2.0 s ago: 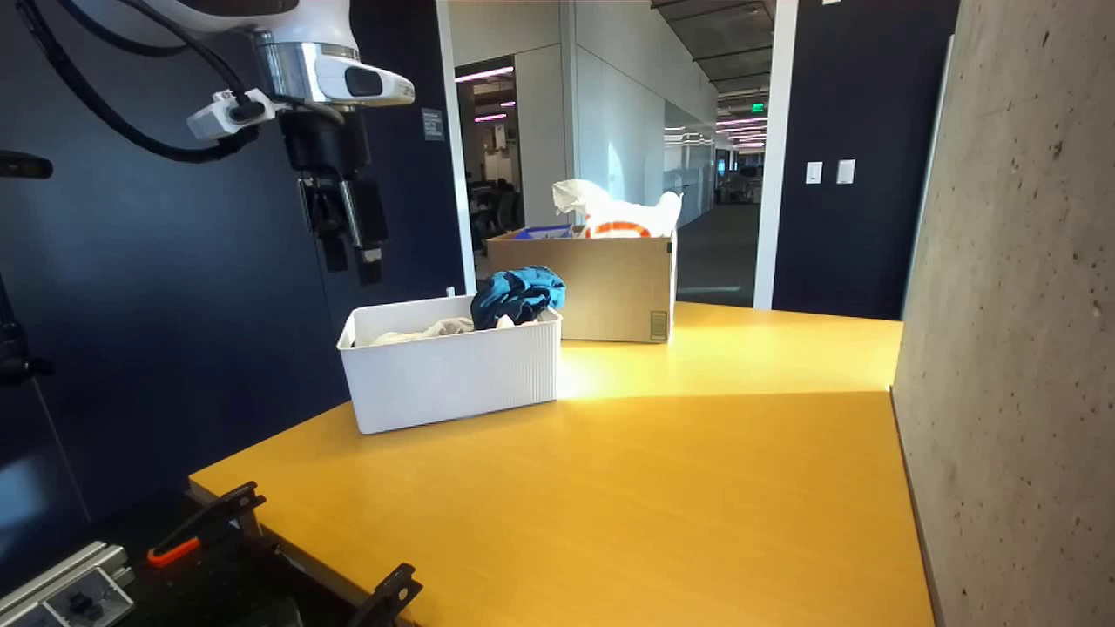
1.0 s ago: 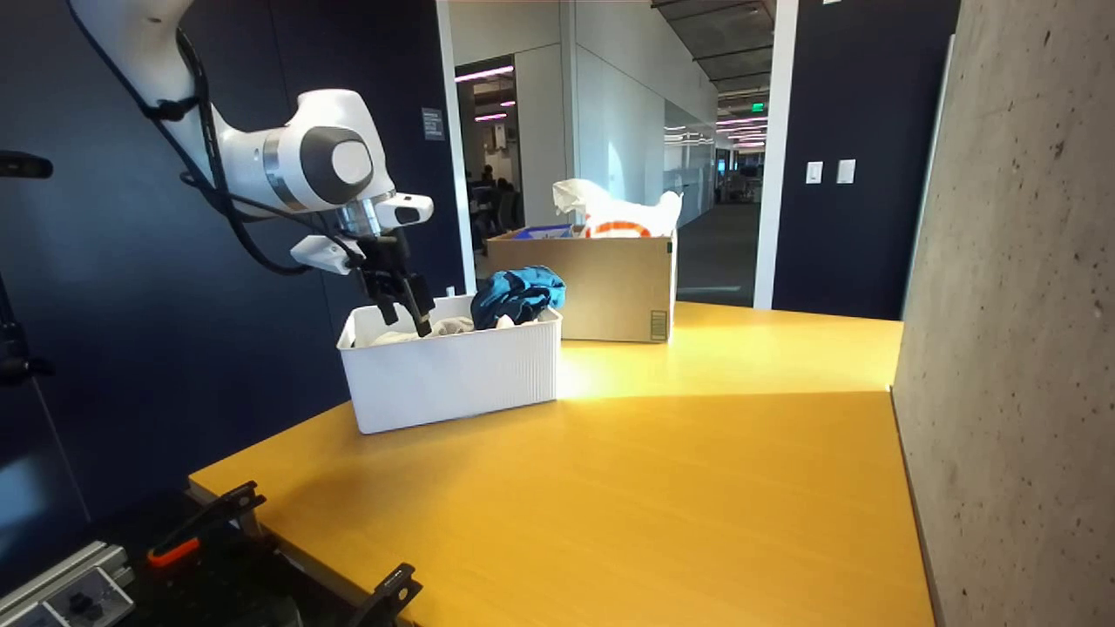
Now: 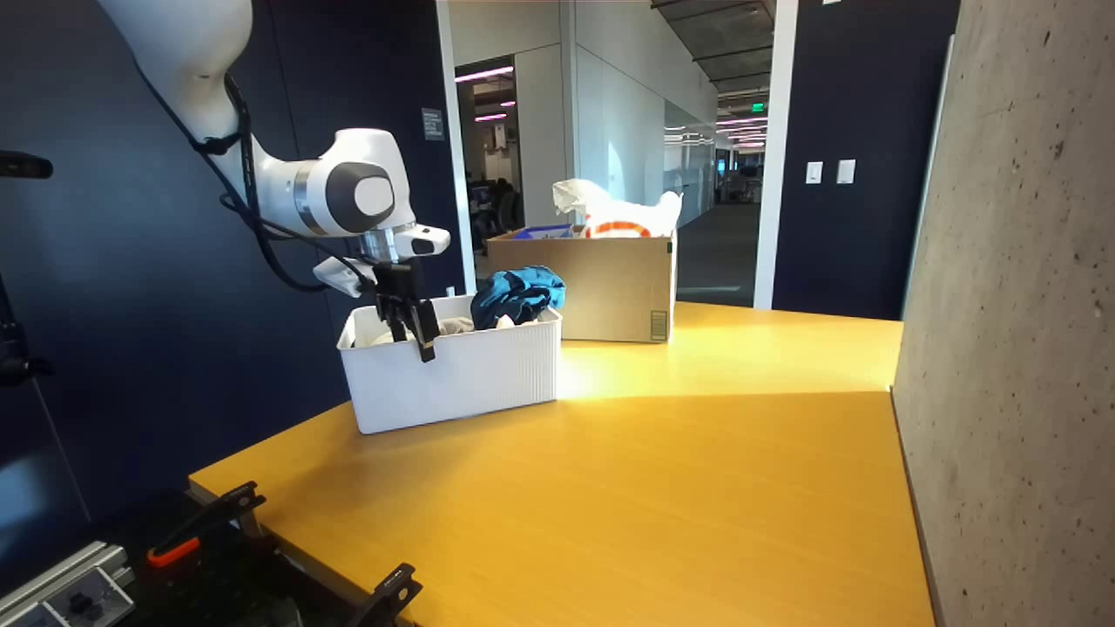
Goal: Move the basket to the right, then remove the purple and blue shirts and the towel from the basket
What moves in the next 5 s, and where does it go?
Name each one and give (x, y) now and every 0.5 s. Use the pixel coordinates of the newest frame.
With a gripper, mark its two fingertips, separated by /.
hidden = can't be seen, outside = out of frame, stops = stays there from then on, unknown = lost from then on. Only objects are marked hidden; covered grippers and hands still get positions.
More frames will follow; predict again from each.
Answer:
white plastic basket: (451, 364) (451, 367) (444, 376) (438, 382) stops
cream towel: (422, 336) (420, 339) (407, 350) (398, 358) stops
gripper: (429, 358)/(403, 344) (425, 384)/(404, 367) (407, 404)/(399, 384) (416, 383)/(407, 366) (430, 285)/(412, 280) (445, 344)/(415, 339) (447, 360)/(413, 362) (454, 356)/(437, 357) (448, 343)/(447, 343) (447, 276)/(447, 276) (449, 216)/(449, 216)

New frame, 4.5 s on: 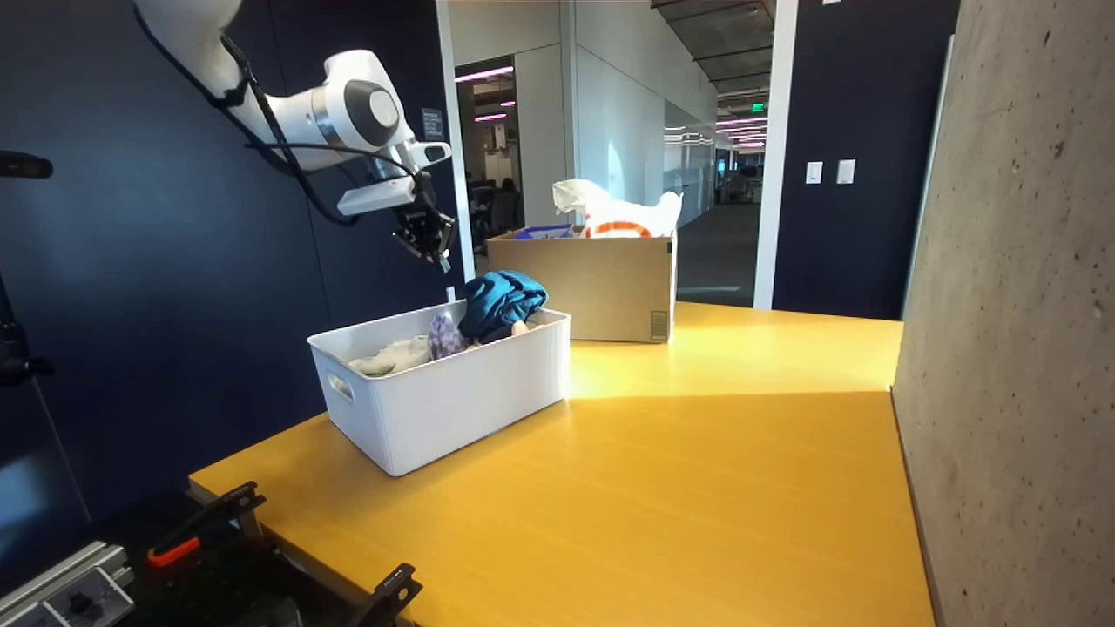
cream towel: (395, 359) (395, 359) (395, 359) (395, 359) (395, 359) (395, 359) (395, 359) (397, 356) (399, 351) (402, 347) (400, 326)
gripper: (447, 272)/(447, 272) (450, 214)/(449, 214) (449, 268)/(448, 268) (432, 306)/(428, 306) (457, 318)/(430, 318) (468, 329)/(429, 331) (450, 336)/(410, 338) (457, 347)/(417, 348) (449, 358)/(429, 358) (439, 332)/(437, 332) (438, 259)/(436, 259)

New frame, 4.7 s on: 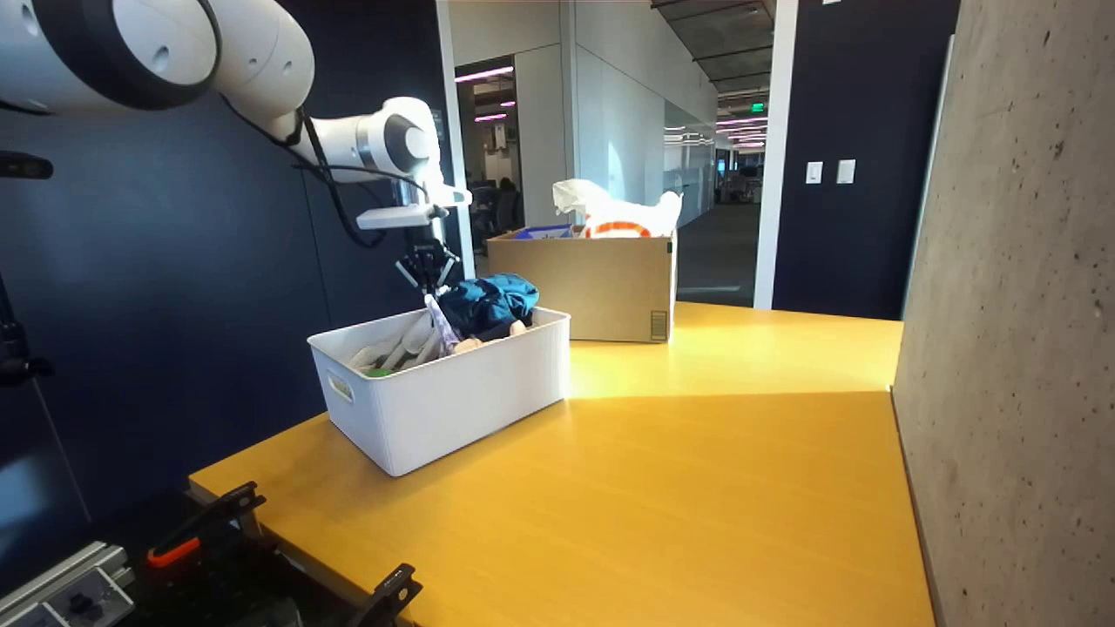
dark blue shirt: (486, 307) (485, 285) (484, 263) (473, 261) (520, 265) (580, 306) (632, 374) (598, 443) (589, 462) stops
purple checkered shirt: (443, 336) (438, 311) (434, 286) (415, 285) (437, 272) (504, 309) (590, 390) (571, 443) (561, 461) stops
cream towel: (402, 345) (398, 317) (394, 289) (381, 280) (401, 267) (461, 310) (538, 398) (523, 433) (514, 441) stops
gripper: (439, 307)/(437, 307) (435, 239)/(434, 239) (422, 179)/(421, 179) (404, 159)/(403, 159) (458, 155)/(457, 155) (548, 95)/(546, 96) (593, 185)/(591, 184) (556, 319)/(554, 318) (544, 397)/(540, 393) (541, 387)/(522, 366) (546, 400)/(522, 361)

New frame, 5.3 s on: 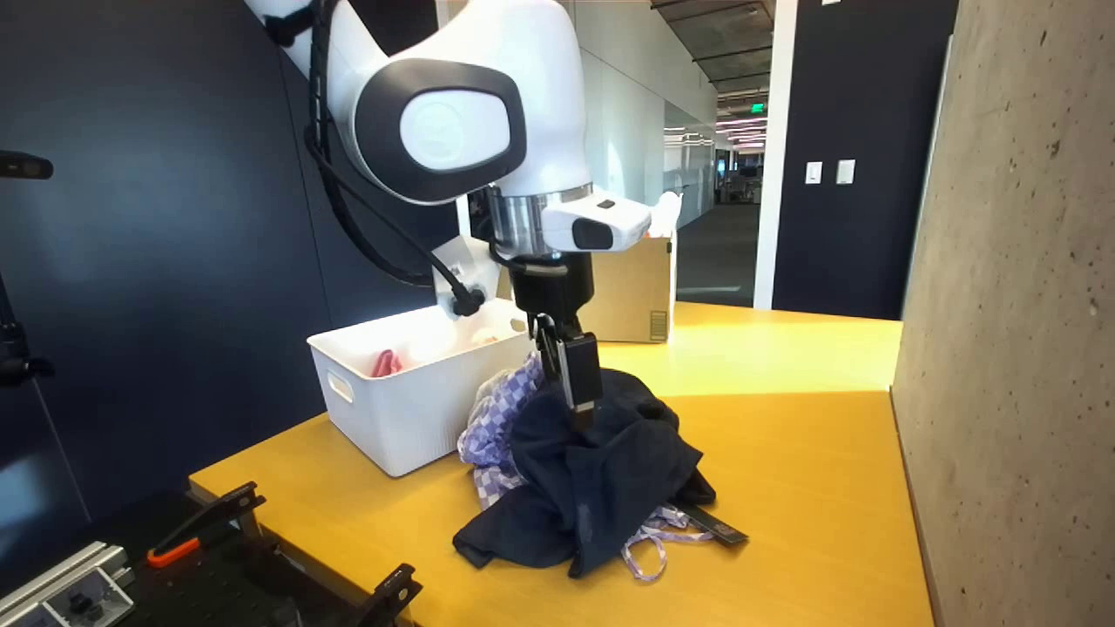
dark blue shirt: (589, 468) (589, 470) (591, 466) (593, 460) (584, 413) (532, 336) (580, 303) (748, 521) (735, 545) stops
gripper: (580, 426)/(553, 382) (591, 425)/(562, 390) (580, 428)/(565, 411) (582, 404)/(579, 400) (611, 318)/(608, 316) (520, 207)/(517, 206) (583, 187)/(579, 186) (784, 164)/(759, 167) (702, 204)/(665, 209) (570, 253)/(547, 252) (524, 341)/(504, 329)

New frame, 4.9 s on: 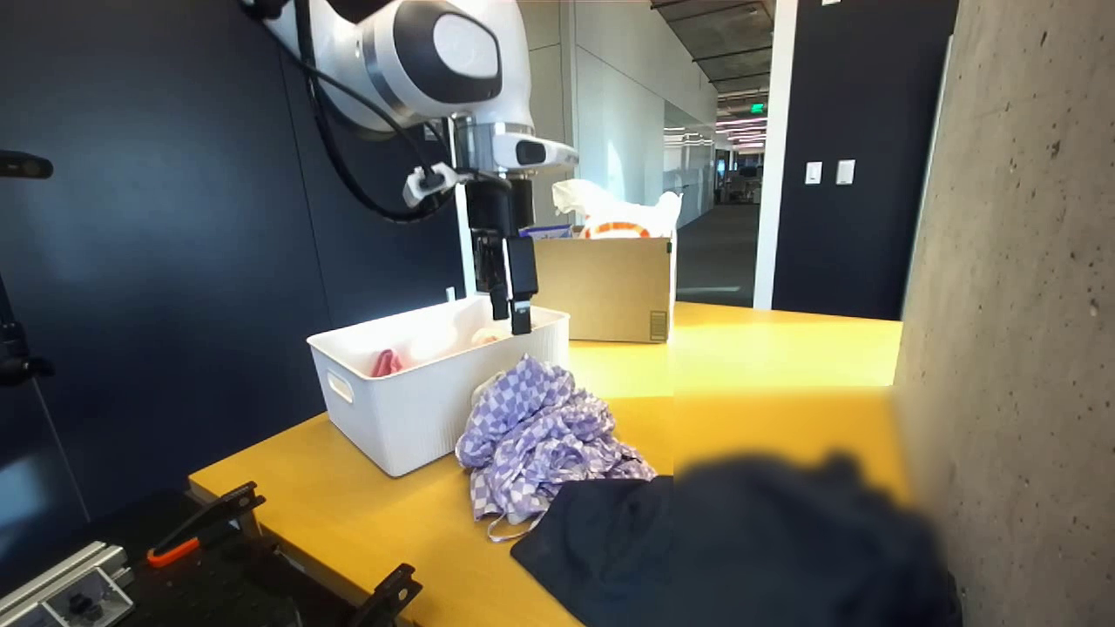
purple checkered shirt: (549, 449) (549, 449) (549, 449) (533, 420) (518, 391) (498, 362) (514, 341) (642, 325) (678, 340) (687, 362) (696, 384)
gripper: (523, 331)/(503, 319) (539, 383)/(515, 366) (546, 389)/(529, 378) (542, 379)/(541, 378) (525, 290)/(525, 290) (440, 218)/(439, 219) (509, 176)/(509, 176) (664, 133)/(663, 134) (759, 169)/(757, 170) (751, 215)/(749, 215) (714, 235)/(713, 235)

